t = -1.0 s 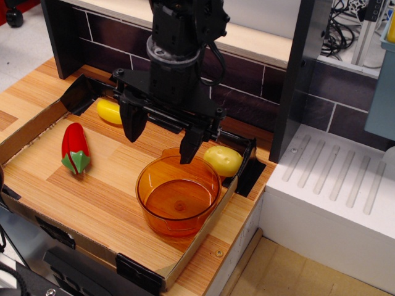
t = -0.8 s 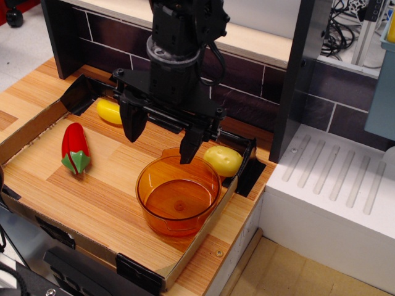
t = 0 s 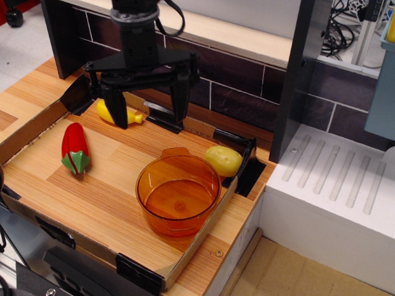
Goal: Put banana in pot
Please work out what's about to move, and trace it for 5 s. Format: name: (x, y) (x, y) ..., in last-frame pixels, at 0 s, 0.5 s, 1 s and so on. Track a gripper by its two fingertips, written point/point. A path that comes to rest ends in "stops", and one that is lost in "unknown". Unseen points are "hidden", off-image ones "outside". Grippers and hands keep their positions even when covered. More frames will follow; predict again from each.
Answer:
yellow toy banana: (117, 114) (117, 114) (117, 114) (117, 114) (117, 114) (117, 114) (117, 114) (127, 111) (146, 107) (170, 123) (178, 165)
black robot gripper: (122, 128)/(180, 121) (108, 132)/(151, 106) (117, 139)/(143, 105) (117, 129)/(134, 98) (114, 126)/(127, 99) (113, 132)/(123, 105) (113, 132)/(122, 110) (125, 126)/(133, 110) (142, 120)/(151, 104) (163, 138)/(175, 120) (170, 182)/(185, 163)

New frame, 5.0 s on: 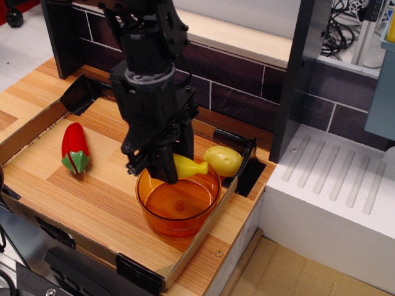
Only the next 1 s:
yellow toy banana: (178, 165) (181, 199) (177, 204)
black robot gripper: (170, 182)/(185, 163) (169, 191)/(193, 168) (162, 179)/(199, 147)

